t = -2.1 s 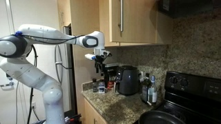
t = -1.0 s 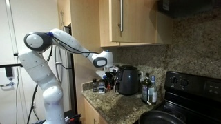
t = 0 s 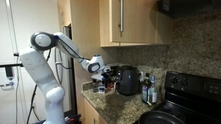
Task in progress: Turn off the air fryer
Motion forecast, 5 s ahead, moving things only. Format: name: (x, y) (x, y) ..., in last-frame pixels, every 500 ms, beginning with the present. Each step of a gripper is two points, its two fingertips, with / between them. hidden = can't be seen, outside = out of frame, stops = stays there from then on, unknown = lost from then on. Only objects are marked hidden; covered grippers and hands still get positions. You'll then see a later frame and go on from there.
gripper: (110, 86)/(104, 84) (110, 81)/(103, 81) (110, 79)/(104, 79) (110, 76)/(104, 76) (112, 76)/(106, 76) (112, 76)/(106, 76) (114, 74)/(107, 74) (114, 75)/(108, 75) (114, 75)/(108, 75) (115, 79)/(109, 78) (114, 79)/(108, 78)

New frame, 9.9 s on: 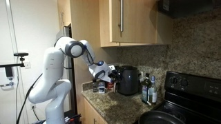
gripper: (117, 78)/(111, 77) (117, 79)/(111, 77) (117, 79)/(111, 78) (117, 79)/(111, 78) (114, 73)/(108, 73) (114, 75)/(109, 74) (114, 76)/(109, 74) (116, 78)/(110, 76) (117, 77)/(112, 75) (117, 79)/(111, 76) (116, 79)/(111, 77)

